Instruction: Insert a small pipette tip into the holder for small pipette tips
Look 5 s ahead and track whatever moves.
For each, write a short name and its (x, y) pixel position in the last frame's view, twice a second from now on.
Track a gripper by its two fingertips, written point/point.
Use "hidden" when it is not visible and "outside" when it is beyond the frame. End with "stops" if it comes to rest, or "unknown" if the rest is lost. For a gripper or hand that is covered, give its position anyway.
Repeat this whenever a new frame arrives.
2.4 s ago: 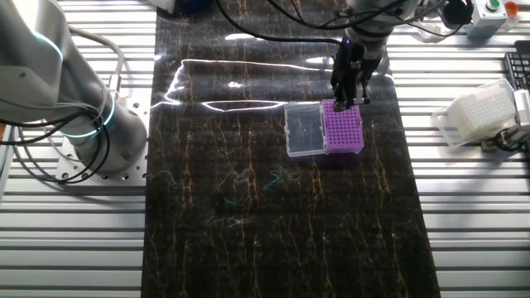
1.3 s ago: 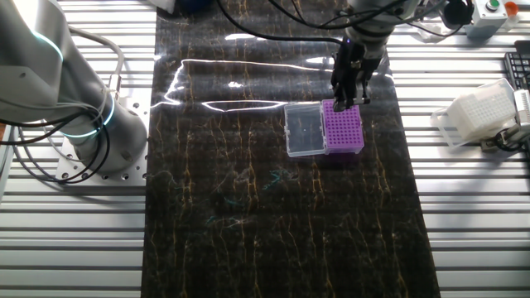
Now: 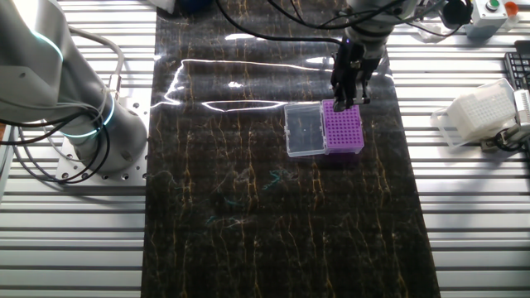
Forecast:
gripper: (338, 109)/(338, 109) (337, 110)/(337, 110) (339, 107)/(339, 107) (348, 90)/(348, 90) (361, 73)/(361, 73) (362, 72)/(362, 72) (369, 66)/(369, 66) (383, 54)/(383, 54) (398, 37)/(398, 37) (402, 24)/(402, 24) (407, 7)/(407, 7)

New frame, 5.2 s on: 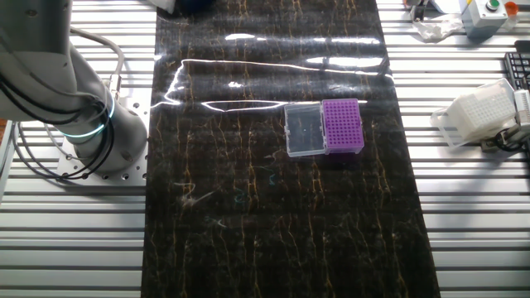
gripper: (408, 4)/(408, 4) (406, 20)/(406, 20) (409, 40)/(409, 40) (402, 56)/(402, 56) (398, 63)/(398, 63) (397, 66)/(397, 66) (395, 69)/(395, 69) stops

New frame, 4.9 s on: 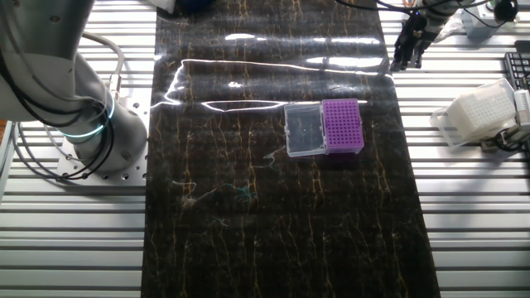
gripper: (393, 72)/(393, 72) (394, 72)/(394, 72) (391, 72)/(391, 72) (392, 72)/(392, 72) (393, 72)/(393, 72) (393, 68)/(393, 68) (389, 60)/(389, 60) (376, 58)/(376, 58) (359, 59)/(359, 59) (346, 63)/(346, 63) (346, 68)/(346, 68)

